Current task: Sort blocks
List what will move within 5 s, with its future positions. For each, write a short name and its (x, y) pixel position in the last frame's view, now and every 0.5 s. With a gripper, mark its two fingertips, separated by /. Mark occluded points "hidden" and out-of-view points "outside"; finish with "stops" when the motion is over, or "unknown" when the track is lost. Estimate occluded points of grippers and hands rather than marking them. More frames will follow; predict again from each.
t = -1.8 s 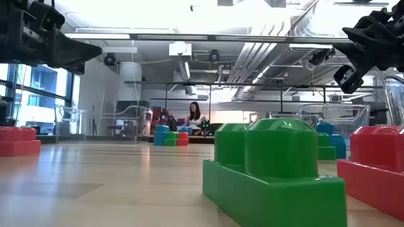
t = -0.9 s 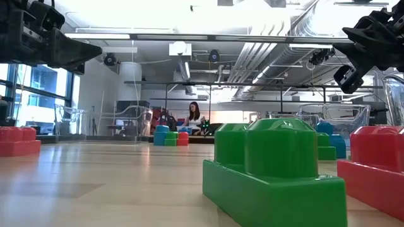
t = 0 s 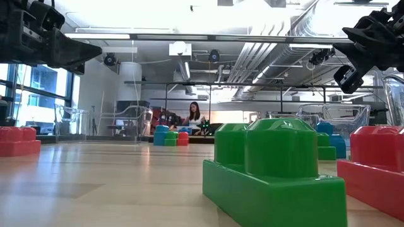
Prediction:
robot's left gripper: (102, 52)/(102, 52) (102, 52)/(102, 52) (102, 52)/(102, 52) (102, 52)/(102, 52) (102, 52)/(102, 52) (101, 36)/(101, 36) outside (131, 24)/(132, 13) (132, 23)/(136, 5) (134, 25)/(137, 8) (135, 28)/(139, 11)
robot's right gripper: (335, 48)/(335, 48) (335, 48)/(335, 48) (335, 48)/(335, 48) (315, 31)/(315, 32) outside (318, 21)/(318, 21) (303, 45)/(303, 45) (323, 71)/(335, 80) (331, 120)/(345, 118) (322, 128)/(341, 126) (330, 145)/(351, 141)

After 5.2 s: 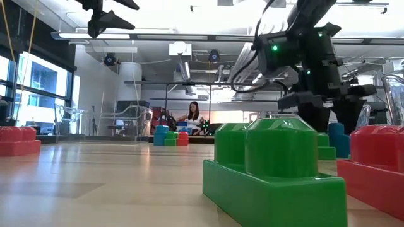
small blue block: (339, 141) (335, 141) (322, 92) (306, 64) (315, 99) (323, 133) (324, 140) stops
robot's left gripper: (135, 28)/(139, 11) (135, 28)/(139, 11) outside outside outside outside outside outside outside outside outside
robot's right gripper: (331, 148)/(351, 143) (338, 151)/(344, 149) (309, 67)/(311, 68) (315, 82)/(317, 82) (293, 81)/(307, 83) (240, 92)/(254, 96) (241, 127)/(255, 128) (244, 135)/(256, 135) (249, 140)/(254, 140) (253, 141)/(255, 141) (248, 98)/(248, 98)

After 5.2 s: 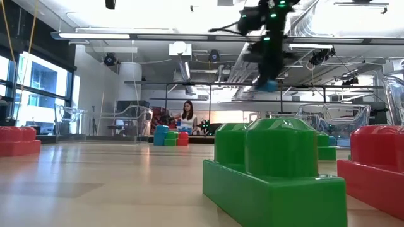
small blue block: (266, 84) (322, 95) (333, 134) (333, 137) (334, 141) stops
long blue block: (162, 136) (162, 136) (162, 136) (162, 136) (162, 136) (162, 136) (162, 136) (164, 136) (171, 136) (177, 136) (177, 136)
green block: (171, 139) (171, 139) (171, 139) (171, 139) (171, 139) (171, 139) (171, 139) (174, 139) (180, 139) (185, 139) (185, 139)
red block: (182, 139) (182, 139) (182, 139) (182, 139) (182, 139) (182, 139) (182, 139) (185, 139) (190, 139) (195, 139) (195, 139)
robot's left gripper: outside outside outside outside outside (163, 72)/(166, 72) (161, 115)/(161, 115) (163, 126)/(163, 126) (166, 130)/(166, 130) (161, 116)/(161, 116) (177, 97)/(177, 97)
robot's right gripper: (273, 87)/(274, 87) (326, 98)/(329, 98) (299, 88)/(312, 90) (250, 56)/(259, 67) (239, 41)/(246, 55) (233, 32)/(240, 48) (231, 31)/(238, 46) (230, 30)/(237, 45) (230, 29)/(237, 44) (229, 26)/(235, 42) (223, 8)/(227, 25)

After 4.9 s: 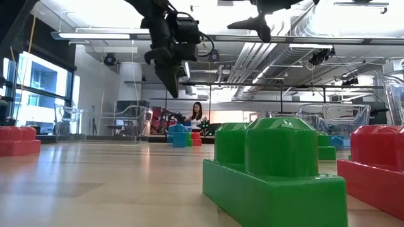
long blue block: (177, 136) (177, 136) (177, 136) (177, 136) (176, 136) (175, 136) (174, 136) (172, 136) (186, 98) hidden hidden
robot's left gripper: (176, 97)/(176, 97) (195, 96)/(189, 99) (189, 118)/(179, 120) (189, 119)/(176, 122) (190, 128)/(174, 132) (188, 138)/(172, 142) (187, 142)/(173, 144) (186, 141)/(180, 142) (205, 85)/(201, 84) outside outside
robot's right gripper: (223, 9)/(227, 27) (222, 7)/(226, 23) (222, 5)/(225, 22) (222, 5)/(225, 22) (222, 5)/(225, 22) (222, 5)/(226, 22) (222, 5)/(226, 23) (222, 5)/(226, 22) outside outside outside/(216, 4)

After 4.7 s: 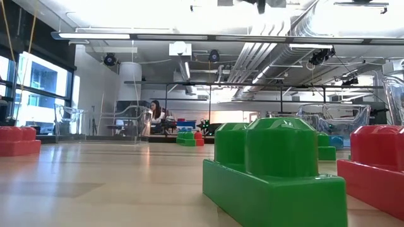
long blue block: hidden hidden hidden hidden hidden (274, 44) (312, 107) (315, 128) stops
robot's right gripper: outside outside outside outside outside (279, 58)/(280, 59) (318, 105)/(323, 107) (299, 65)/(312, 74) (256, 6)/(260, 28) (241, 4)/(241, 26) (240, 14)/(241, 34)

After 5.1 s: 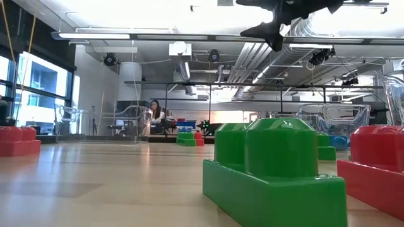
rounded blue block: hidden hidden (3, 149) (3, 149) (2, 149) (1, 149) (0, 149) (32, 122) (171, 16) (236, 34) (286, 61)
robot's left gripper: outside outside outside outside outside (20, 123)/(1, 105) outside (4, 153)/outside (194, 1)/outside (250, 31)/(253, 23) (295, 65)/(301, 59)
robot's right gripper: (240, 16)/(241, 35) (240, 17)/(241, 36) (241, 16)/(241, 36) (242, 3)/(240, 25) outside outside outside outside outside outside outside

